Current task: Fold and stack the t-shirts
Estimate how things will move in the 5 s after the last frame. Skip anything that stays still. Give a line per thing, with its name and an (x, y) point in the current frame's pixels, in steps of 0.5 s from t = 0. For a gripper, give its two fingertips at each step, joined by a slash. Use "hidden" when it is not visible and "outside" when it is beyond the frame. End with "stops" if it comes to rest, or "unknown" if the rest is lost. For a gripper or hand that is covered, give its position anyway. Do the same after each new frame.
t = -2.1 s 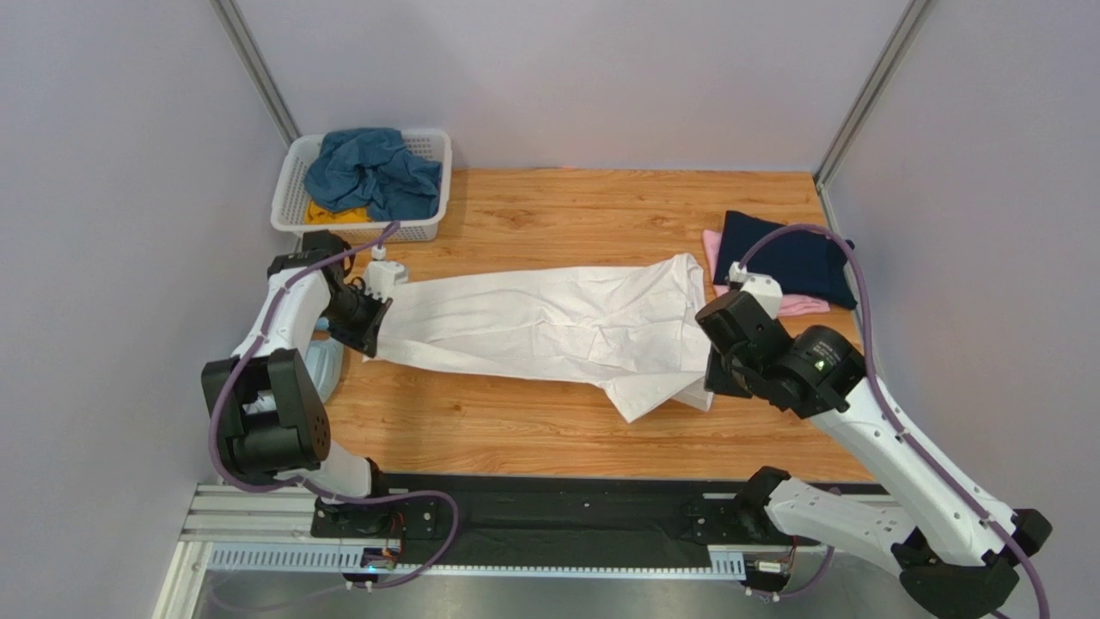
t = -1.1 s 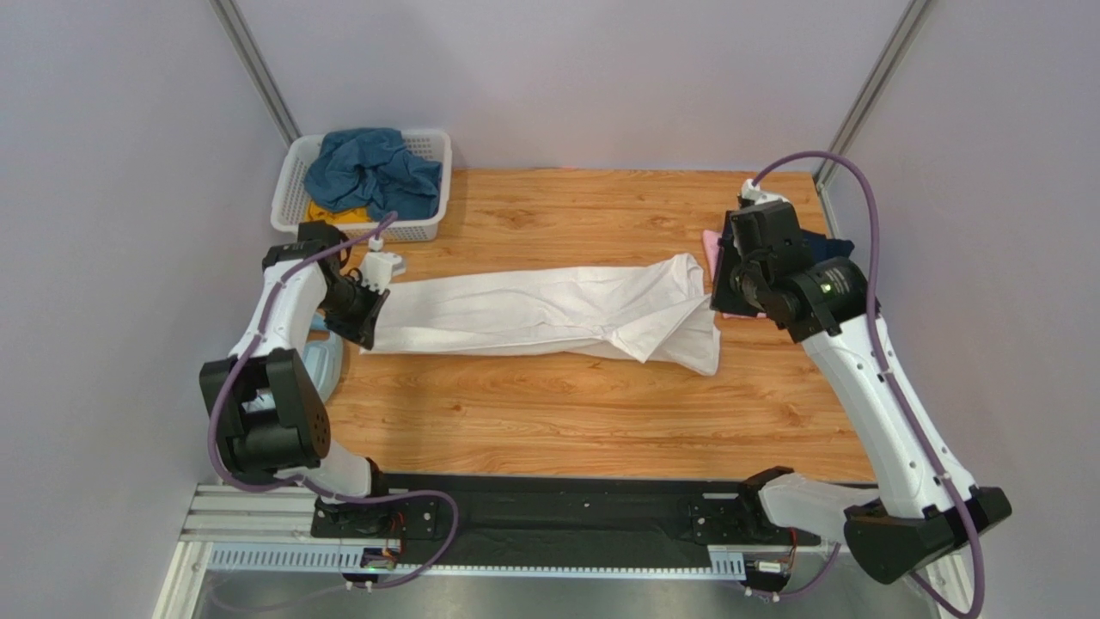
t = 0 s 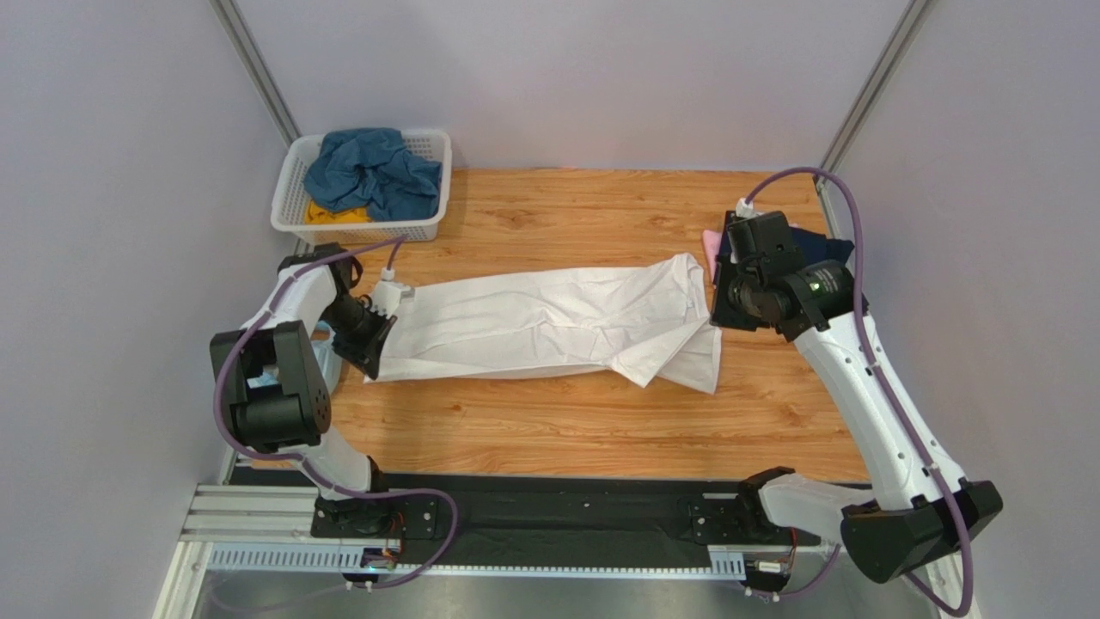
robot's left gripper: (375, 377)/(375, 377) (374, 356)/(374, 356) (354, 341)/(389, 356) (343, 311)/(381, 330) (390, 335)/(422, 356) (386, 322)/(418, 343) (387, 316)/(419, 336) (386, 321)/(417, 341) stops
robot's right gripper: (718, 317)/(718, 317) (711, 292)/(711, 292) (698, 262)/(698, 262) (690, 260)/(690, 260) (675, 247)/(703, 254) (686, 273)/(714, 281) (637, 323)/(663, 328) (621, 319)/(641, 324) (628, 318)/(629, 318) (610, 290)/(617, 292) (623, 277)/(649, 276)

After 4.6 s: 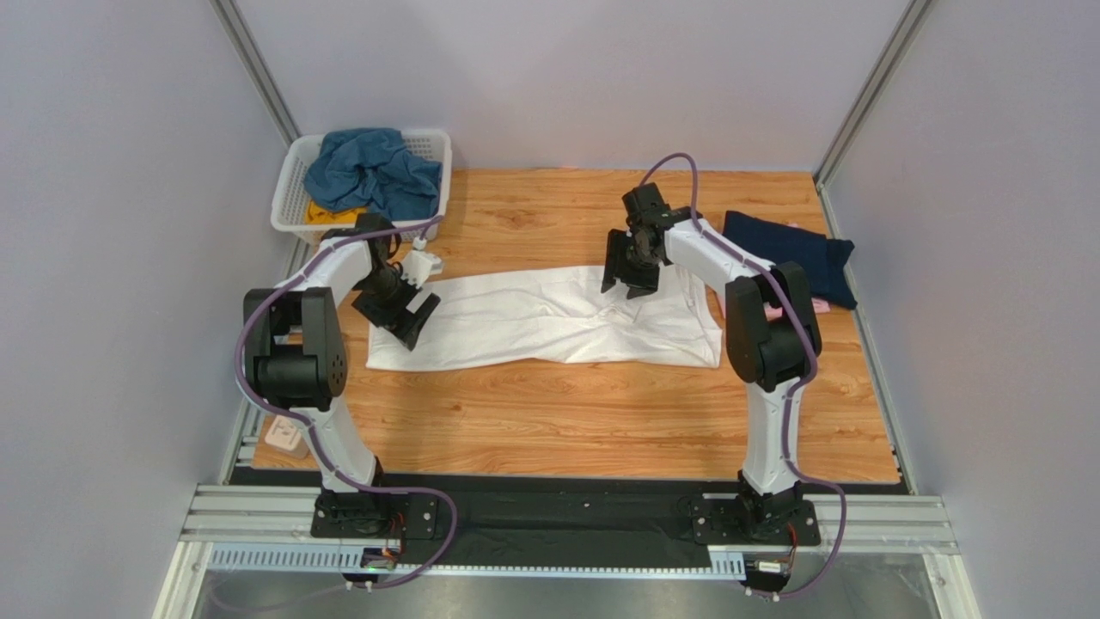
robot's left gripper: (381, 326)/(412, 348) (381, 327)/(412, 348) (382, 329)/(413, 350) (382, 329)/(413, 350) (381, 329)/(412, 350) (381, 329)/(412, 350) (381, 331)/(411, 353) (381, 335)/(411, 357) (381, 336)/(411, 358) (387, 323)/(416, 347) (406, 330)/(431, 357)
robot's right gripper: (605, 290)/(628, 295) (618, 284)/(643, 280) (629, 316)/(649, 306) (628, 323)/(647, 312) (628, 329)/(640, 322) (626, 321)/(634, 316) (627, 311)/(627, 311) (602, 289)/(609, 286) (608, 291)/(644, 282) (631, 317)/(660, 339) (637, 325)/(663, 351)

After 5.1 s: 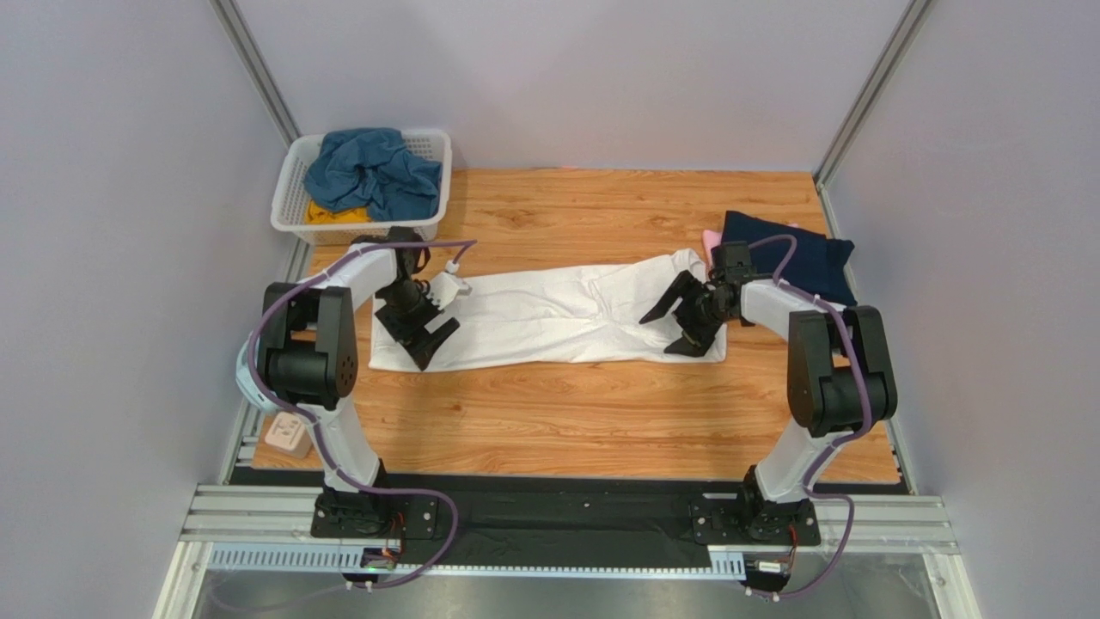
robot's left gripper: (400, 341)/(424, 368) (383, 345)/(407, 373) (376, 353)/(401, 380) (378, 347)/(403, 373) (375, 327)/(401, 354) (381, 330)/(408, 354) (373, 330)/(402, 349) (369, 330)/(399, 350) (381, 319)/(408, 343) (378, 328)/(403, 354) (369, 338)/(391, 366)
robot's right gripper: (644, 322)/(668, 349) (650, 320)/(673, 348) (662, 297)/(687, 326) (620, 280)/(643, 306) (622, 281)/(648, 306) (623, 281)/(649, 306) (629, 280)/(655, 305) (650, 263)/(678, 289) (641, 289)/(674, 312) (650, 326)/(686, 346) (647, 309)/(683, 330)

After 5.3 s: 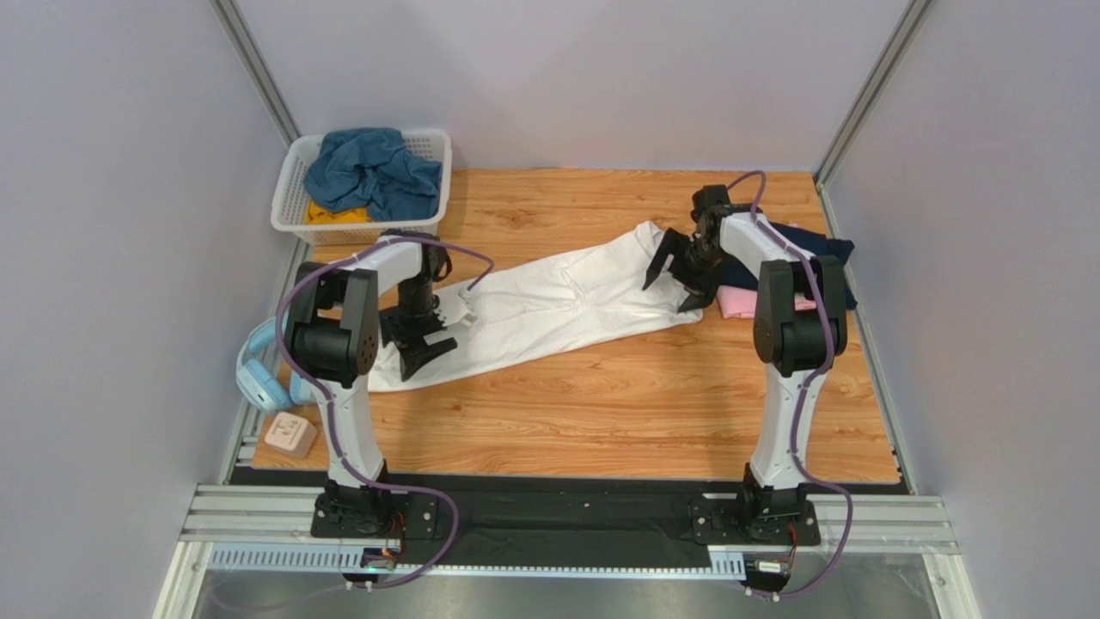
white t-shirt: (538, 309) (538, 308) (544, 305) (553, 311) (548, 323) (547, 325) (547, 325) (555, 325) (569, 328) stops
robot's left gripper: (388, 349)/(406, 380) (412, 370)/(426, 399) (446, 385)/(456, 414) (499, 407)/(502, 432) (537, 332)/(536, 372) (512, 348)/(525, 379) (508, 350)/(521, 381) (519, 365)/(527, 399) (546, 373)/(552, 403) (524, 274)/(535, 302) (489, 298)/(505, 319)
robot's right gripper: (648, 288)/(682, 310) (647, 253)/(676, 277) (635, 217)/(659, 246) (634, 198)/(653, 228) (612, 169)/(640, 193) (566, 281)/(602, 297) (577, 276)/(612, 294) (603, 240)/(630, 267) (602, 231)/(626, 258) (593, 204)/(614, 232) (555, 360)/(587, 383)

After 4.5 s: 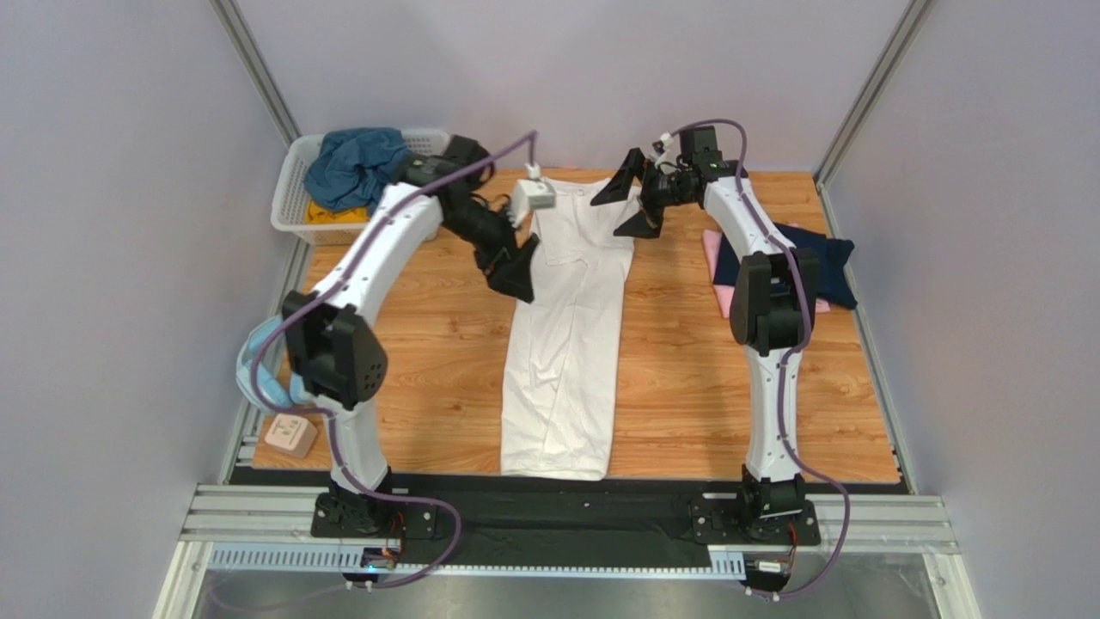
white t-shirt: (569, 328) (569, 328) (571, 332) (579, 344) (579, 344) (579, 343) (572, 328) (560, 308) stops
robot's left gripper: (524, 274)/(535, 302) (489, 298)/(505, 319) (495, 292)/(512, 310) (541, 262)/(557, 284) (571, 318)/(588, 334) (566, 313)/(588, 327) (558, 293)/(584, 310) (552, 268)/(579, 285) (529, 254)/(553, 277) (497, 277)/(522, 300) (497, 275)/(523, 297)
robot's right gripper: (593, 204)/(614, 232) (555, 360)/(587, 383) (564, 430)/(597, 449) (578, 439)/(616, 453) (568, 403)/(606, 412) (568, 407)/(606, 416) (566, 403)/(604, 411) (566, 400)/(604, 407) (530, 399)/(564, 406) (536, 434)/(570, 443) (547, 451)/(582, 462)

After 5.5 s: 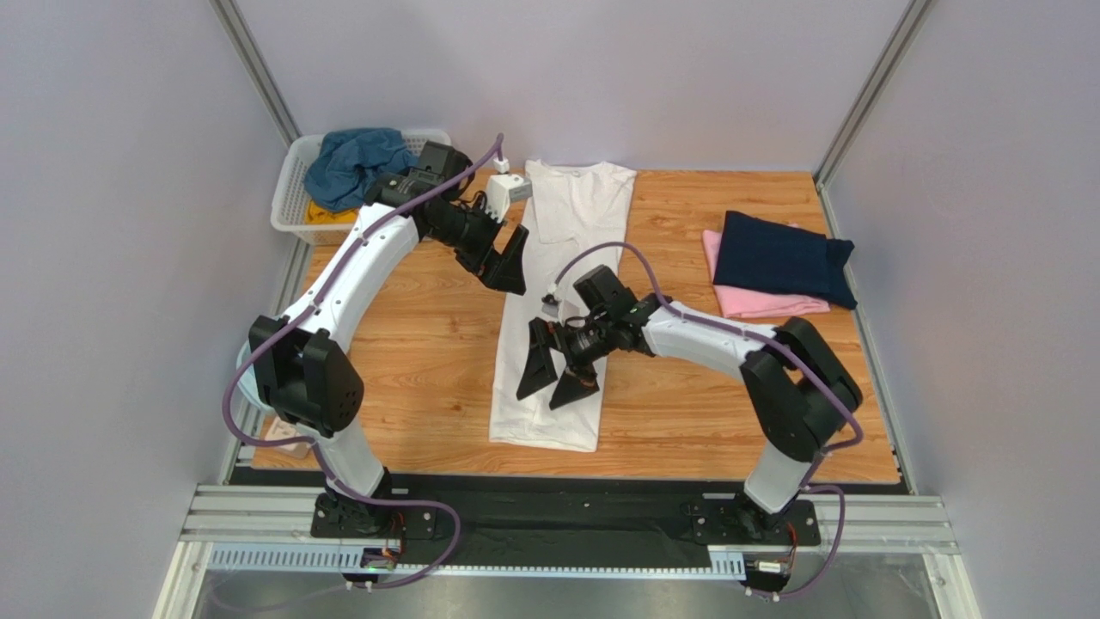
robot's left gripper: (501, 268)/(525, 291) (508, 284)/(532, 303) (504, 330)/(526, 350) (476, 285)/(504, 303) (445, 250)/(479, 273) (436, 242)/(472, 266) (432, 310)/(467, 336) (372, 340)/(414, 368) (429, 364)/(459, 383) (453, 379)/(476, 391) (481, 405)/(503, 416)
robot's right gripper: (518, 397)/(548, 406) (532, 429)/(563, 443) (549, 371)/(577, 387) (498, 421)/(528, 429) (485, 429)/(513, 437) (492, 409)/(518, 413) (581, 440)/(619, 446) (599, 446)/(638, 453) (588, 437)/(624, 448) (575, 430)/(608, 446) (572, 429)/(604, 445)

